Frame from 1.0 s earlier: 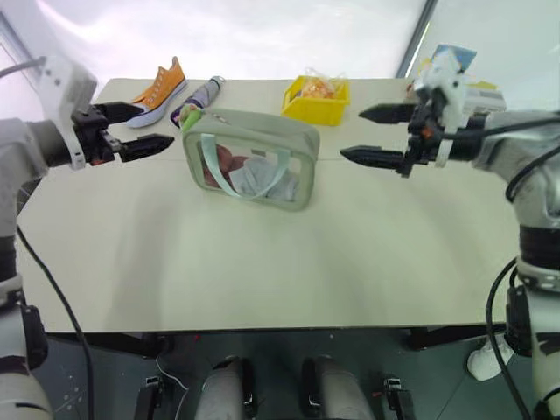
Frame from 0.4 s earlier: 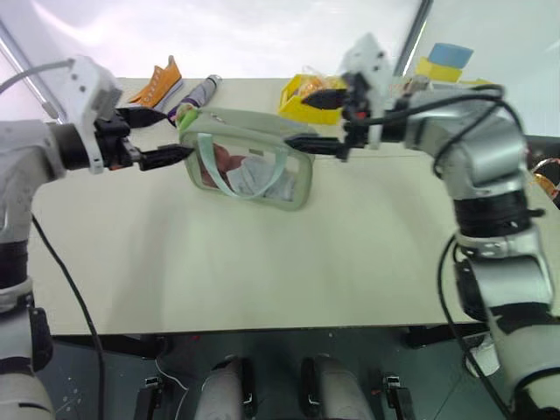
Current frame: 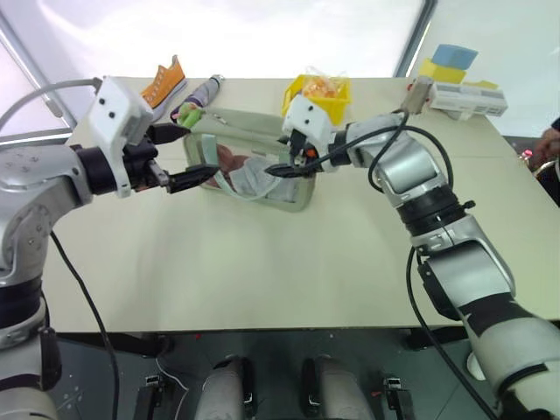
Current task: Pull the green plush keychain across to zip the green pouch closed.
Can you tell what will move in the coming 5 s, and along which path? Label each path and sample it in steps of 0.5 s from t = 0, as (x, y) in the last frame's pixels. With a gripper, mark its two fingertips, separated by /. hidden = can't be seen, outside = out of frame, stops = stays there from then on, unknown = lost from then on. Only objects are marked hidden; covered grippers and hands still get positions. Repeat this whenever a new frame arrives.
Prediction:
green pouch with clear window: (250, 158) (272, 163) (277, 183) (278, 184) (279, 186) (279, 199) (279, 199) (275, 199) (272, 199) (266, 196) (263, 195)
green plush keychain: (190, 116) (204, 136) (212, 141) (213, 141) (213, 143) (200, 168) (200, 172) (198, 172) (196, 171) (231, 135) (253, 155)
left gripper: (220, 168)/(191, 131) (189, 154)/(155, 120) (203, 157)/(172, 122) (202, 155)/(170, 121) (213, 160)/(181, 125) (181, 151)/(146, 118) (173, 158)/(140, 125) (187, 169)/(166, 141) (196, 172)/(187, 154) (226, 129)/(224, 121) (241, 145)/(220, 99)
right gripper: (264, 170)/(277, 140) (296, 151)/(302, 139) (298, 192)/(304, 165) (307, 181)/(312, 145) (277, 174)/(283, 164) (280, 190)/(286, 178) (299, 192)/(305, 161) (315, 196)/(323, 177) (328, 199)/(337, 189) (320, 195)/(330, 185) (317, 194)/(326, 184)

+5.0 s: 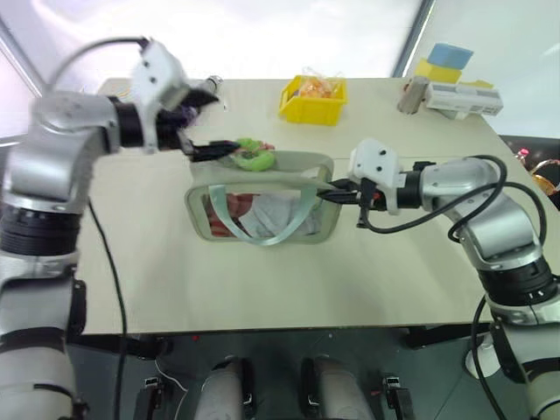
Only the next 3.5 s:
green plush keychain: (253, 155) (252, 152) (251, 150) (253, 150) (258, 153) (293, 147) (369, 152) (355, 197)
left gripper: (241, 145)/(220, 99) (220, 171)/(207, 149) (210, 187)/(201, 179) (212, 187)/(204, 179) (212, 188)/(205, 180) (213, 186)/(205, 178) (216, 186)/(207, 177) (215, 191)/(203, 175)
right gripper: (317, 194)/(326, 184) (315, 192)/(325, 181) (304, 184)/(315, 172) (260, 156)/(273, 135) (250, 152)/(259, 133) (286, 144)/(294, 134) (367, 149)/(372, 140) (351, 195)/(353, 184)

